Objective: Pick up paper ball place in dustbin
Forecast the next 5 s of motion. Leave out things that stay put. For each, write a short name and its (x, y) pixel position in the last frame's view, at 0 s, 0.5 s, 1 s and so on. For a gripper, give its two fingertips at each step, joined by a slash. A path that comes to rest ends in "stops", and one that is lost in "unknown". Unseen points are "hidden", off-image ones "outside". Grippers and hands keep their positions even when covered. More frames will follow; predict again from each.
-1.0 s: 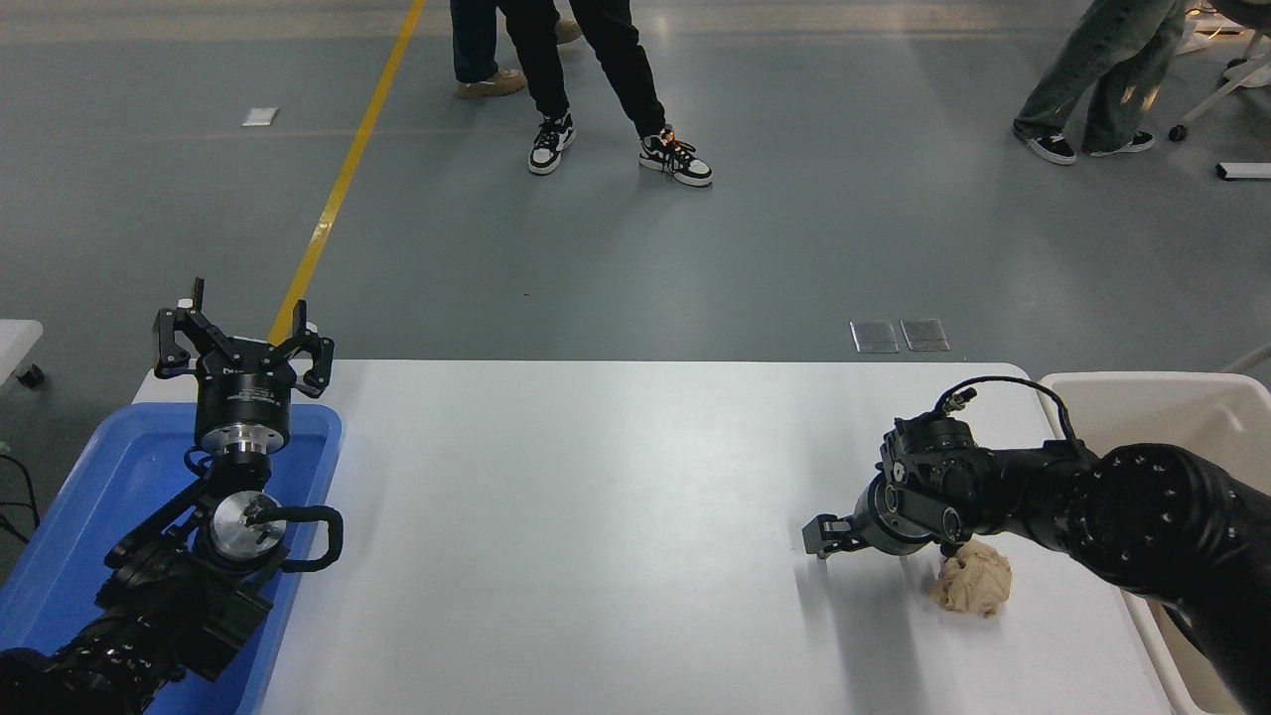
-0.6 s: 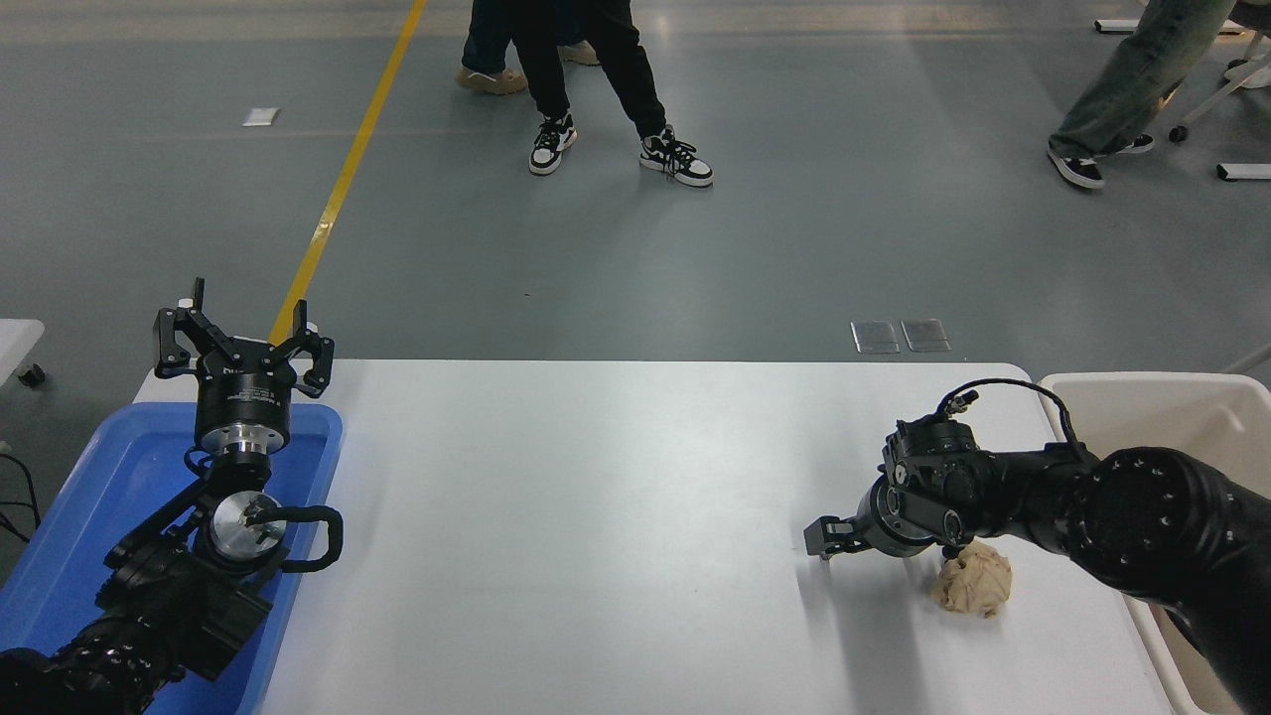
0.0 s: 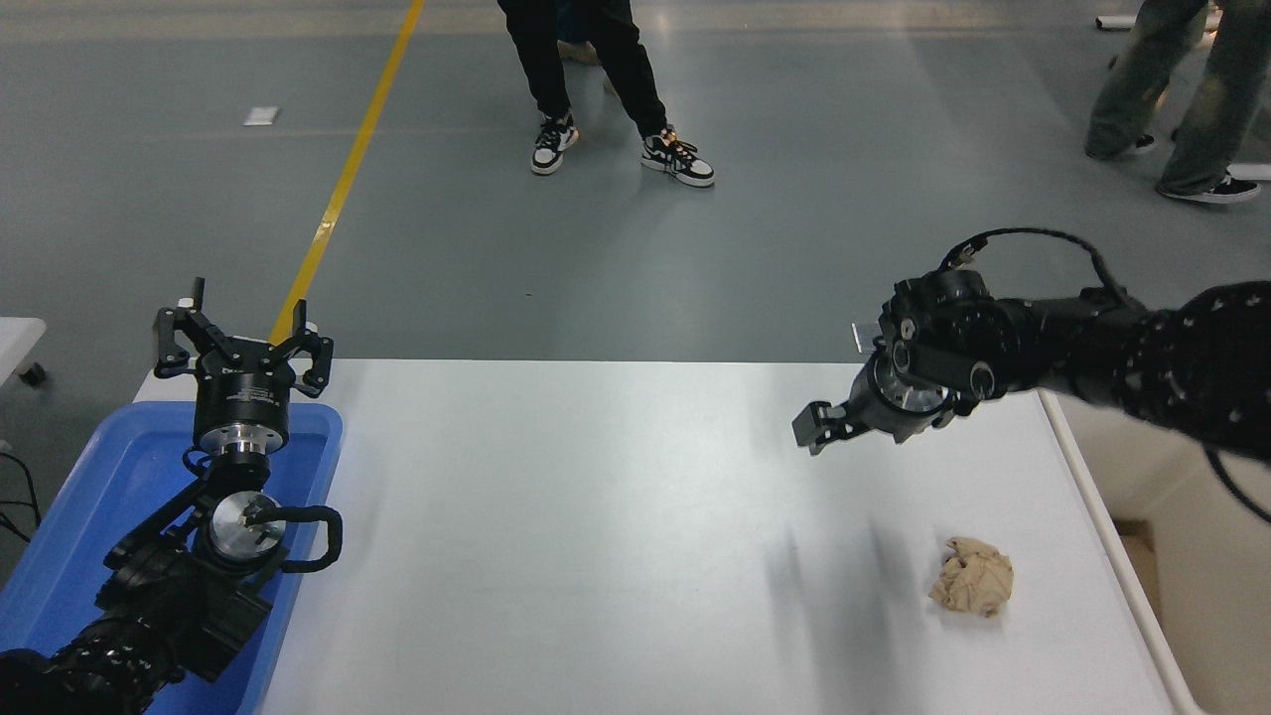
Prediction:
crumpled brown paper ball: (973, 578) (973, 578) (973, 578) (973, 578) (973, 578) (973, 578) (973, 578) (983, 563) (1065, 452) (1149, 347) (1219, 340)
robot's right gripper: (821, 445)/(898, 435) (874, 221)/(971, 217) (915, 162)/(1021, 159) (1068, 412)/(1180, 394) (1036, 526)/(1133, 517) (967, 545)/(1052, 545) (947, 562)/(992, 564) (977, 548)/(977, 548) (1060, 437)/(1060, 437) (1139, 326)/(1139, 326) (1262, 321)/(1262, 321)

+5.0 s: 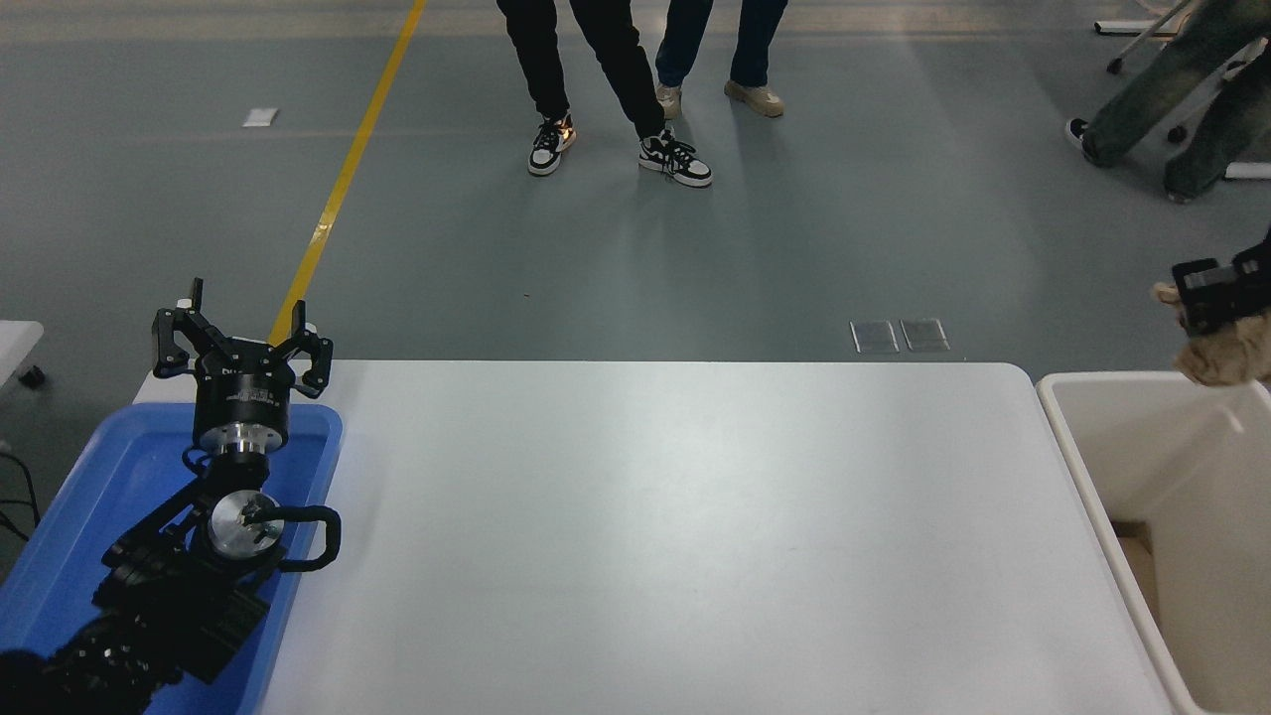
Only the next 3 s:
crumpled brown paper ball: (1223, 340) hidden (1255, 557) (1231, 570) hidden hidden hidden
robot's right gripper: outside outside outside (1212, 542)/outside (1233, 462)/outside (1043, 345)/(1141, 361) (864, 379)/(971, 373)

